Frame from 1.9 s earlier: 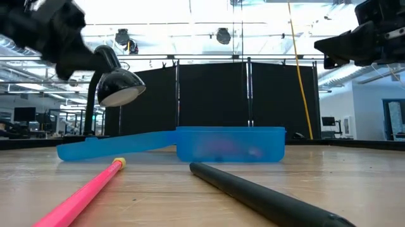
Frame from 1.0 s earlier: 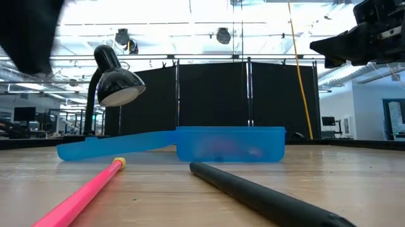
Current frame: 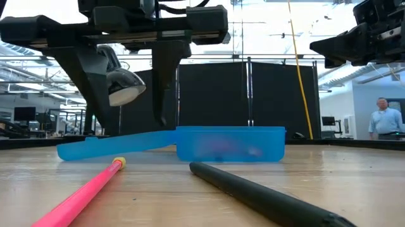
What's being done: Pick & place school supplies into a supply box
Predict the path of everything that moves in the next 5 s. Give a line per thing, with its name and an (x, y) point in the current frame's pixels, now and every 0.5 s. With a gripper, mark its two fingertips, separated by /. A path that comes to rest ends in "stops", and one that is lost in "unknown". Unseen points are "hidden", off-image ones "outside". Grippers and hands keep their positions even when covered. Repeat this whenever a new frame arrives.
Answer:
pink mechanical pencil: (79, 199) (79, 199) (80, 199) (61, 188) (95, 46) (147, 5) (177, 33) (192, 86) (207, 139) (204, 141) (207, 143)
robot's left gripper: (105, 122)/(154, 120) (104, 155)/(137, 156) (114, 194)/(137, 198) (122, 183)/(126, 183) (149, 59)/(151, 59) outside (205, 72)/(205, 71) (210, 122)/(212, 122) (205, 126)/(207, 126) (203, 126)/(209, 126) (199, 124)/(211, 124)

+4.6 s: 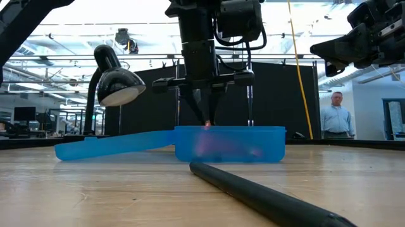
pink mechanical pencil: (204, 141) (207, 144) (211, 146) (214, 148) stops
robot's left gripper: (203, 126)/(210, 126) (194, 113)/(207, 113) outside (97, 40)/(101, 37) (102, 69)/(102, 69) (92, 77)/(92, 77) (103, 45)/(103, 45) (82, 61)/(82, 61) (67, 45)/(67, 45) (69, 46)/(69, 46) (70, 49)/(70, 49)
robot's right gripper: (312, 67)/(312, 67) (312, 68)/(312, 68) (313, 73)/(313, 73) (313, 70)/(313, 70) (312, 70)/(312, 70) (309, 73)/(309, 73) (312, 45)/(312, 45) (308, 54)/(308, 54) (306, 62)/(306, 62) (288, 34)/(288, 34) outside

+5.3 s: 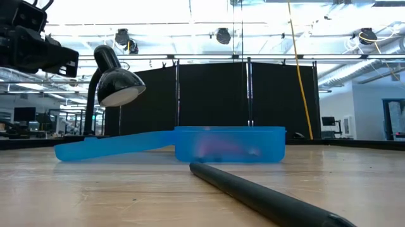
black pen: (269, 201) (269, 201) (269, 201) (280, 197) (324, 185) hidden hidden hidden (208, 23) (210, 81) (219, 118)
robot's left gripper: (72, 56)/(70, 55) (77, 61)/(74, 61) (77, 62)/(74, 61) (76, 61)/(73, 60) (76, 62)/(73, 61) (76, 70)/(72, 69) (72, 71)/(69, 69) (72, 71)/(69, 69) (72, 71)/(69, 69) (73, 70)/(70, 69) (74, 67)/(71, 66)
robot's right gripper: outside (184, 59)/(191, 64) (198, 94)/(240, 117) (203, 182)/(254, 199) outside outside (245, 75)/(247, 77) outside (214, 35)/(216, 36) (198, 87)/(200, 88) (213, 124)/(215, 125)

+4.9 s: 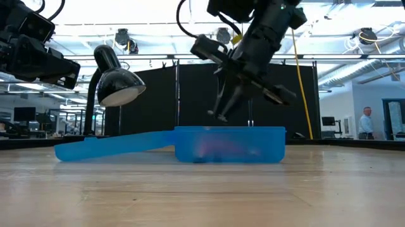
black pen: (218, 116) (227, 125) (226, 137) (218, 149) (197, 154) stops
robot's left gripper: (74, 69)/(70, 67) (74, 66)/(71, 65) (75, 66)/(71, 64) (75, 66)/(72, 65) (89, 65)/(86, 64) (91, 20)/(91, 20) (91, 28)/(91, 28) (94, 38)/(94, 38) (88, 43)/(88, 43) (87, 50)/(87, 50) (91, 47)/(88, 46)
robot's right gripper: (212, 122)/(214, 123) (223, 137)/(224, 138) (223, 140)/(229, 143) (216, 118)/(222, 123) (223, 33)/(222, 33) outside (311, 19)/(311, 19) (323, 29)/(323, 29) (325, 42)/(325, 42) (320, 58)/(320, 58) (320, 59)/(320, 59)

